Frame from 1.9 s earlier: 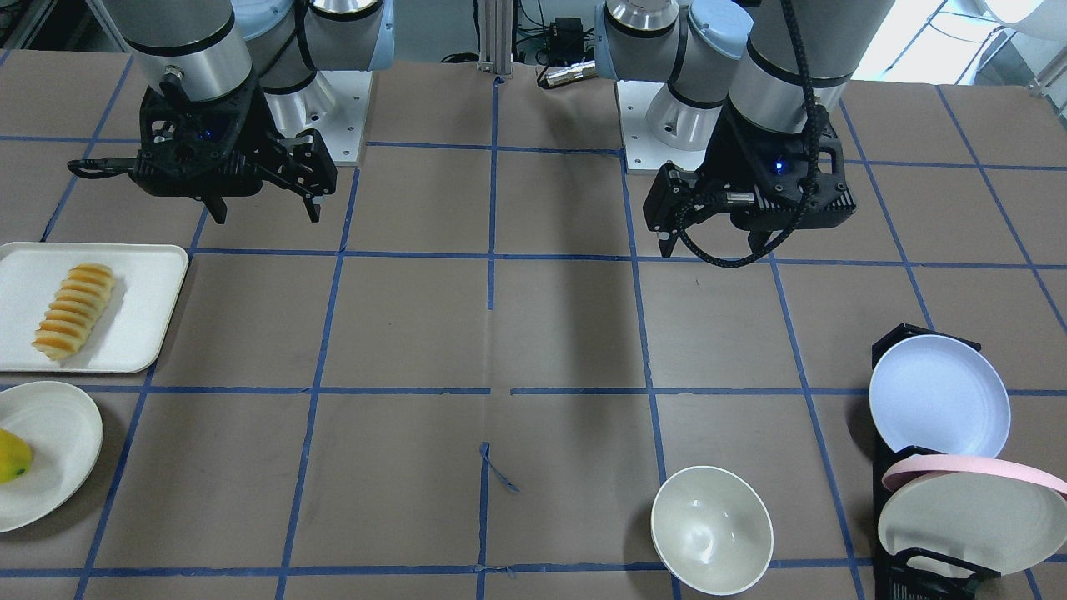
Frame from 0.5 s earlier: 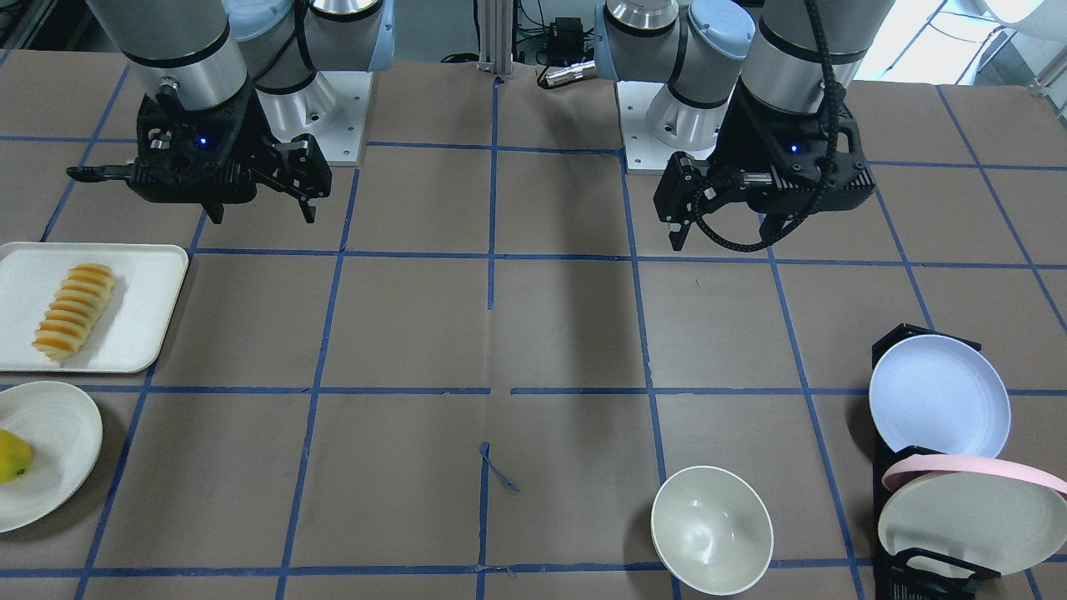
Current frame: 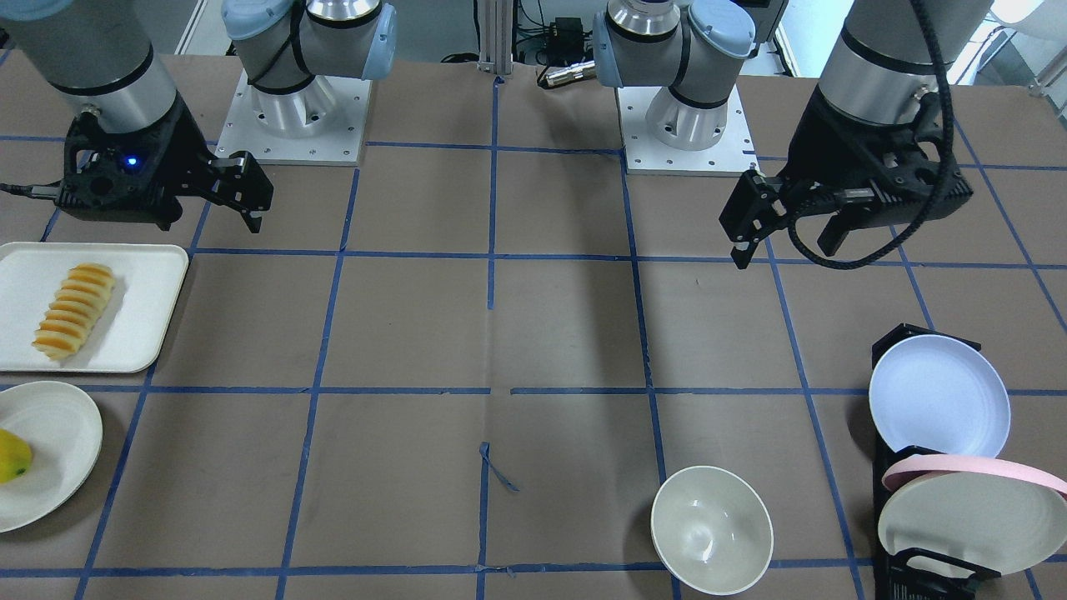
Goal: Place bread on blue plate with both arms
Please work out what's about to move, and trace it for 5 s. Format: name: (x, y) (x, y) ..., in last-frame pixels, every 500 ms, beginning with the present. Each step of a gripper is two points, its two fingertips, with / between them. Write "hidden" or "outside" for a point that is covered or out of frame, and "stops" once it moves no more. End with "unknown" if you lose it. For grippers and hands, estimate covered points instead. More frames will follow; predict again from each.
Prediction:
ridged bread loaf: (75, 310) (75, 310) (75, 310) (75, 310) (75, 310) (74, 310) (73, 311) (67, 311) (51, 306) (50, 298) (58, 288)
blue plate: (939, 398) (939, 398) (939, 398) (939, 398) (939, 398) (939, 396) (941, 392) (932, 380) (894, 349) (794, 348) (659, 364)
robot's left gripper: (820, 252)/(741, 263) (914, 267)/(849, 292) (985, 291)/(947, 330) (1023, 335)/(997, 373) (1012, 365)/(992, 392) (996, 380)/(984, 396) (989, 384)/(989, 384) (990, 362)/(990, 362) (959, 324)/(959, 324) (875, 310)/(875, 310) (739, 315)/(739, 315)
robot's right gripper: (256, 228)/(175, 225) (194, 259)/(119, 258) (166, 275)/(96, 277) (135, 285)/(68, 289) (109, 296)/(43, 301) (103, 305)/(41, 309) (101, 308)/(50, 311) (75, 312)/(64, 313) (55, 311)/(44, 311) (51, 297)/(43, 297) (65, 290)/(57, 290)

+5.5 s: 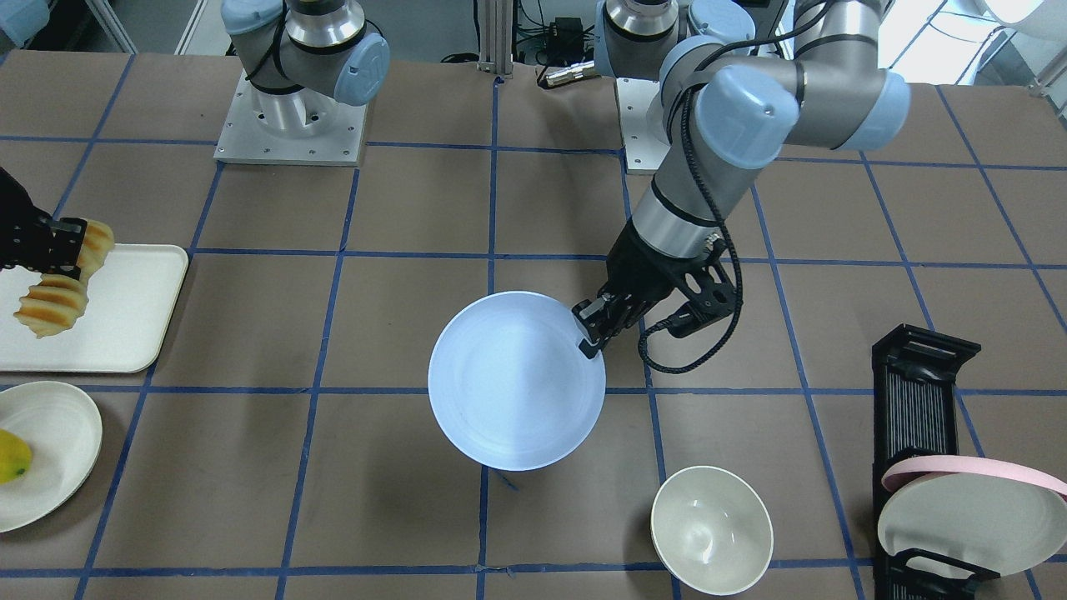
ridged bread loaf: (67, 277) (85, 267) (147, 288) (213, 312) (279, 336) (345, 349) (411, 362) (464, 374) (480, 382) (487, 385) (489, 386)
blue plate: (517, 380) (494, 380) (493, 385) (495, 391) stops
robot's left gripper: (591, 350)/(591, 350) (558, 359)/(558, 359) (552, 365)/(552, 365) (589, 366)/(545, 378) (635, 311)/(569, 332) (706, 263)/(623, 269) (730, 258)/(644, 257) (738, 259)/(653, 258) (736, 258)/(651, 257) (736, 260)/(650, 259) (742, 250)/(656, 250)
robot's right gripper: (77, 279)/(68, 279) (94, 268)/(84, 269) (160, 300)/(152, 301) (194, 330)/(185, 331) (284, 334)/(276, 334) (366, 335)/(359, 335) (429, 340)/(421, 340) (468, 373)/(461, 373) (480, 381)/(471, 380) (503, 382)/(446, 381) (422, 378)/(351, 377)

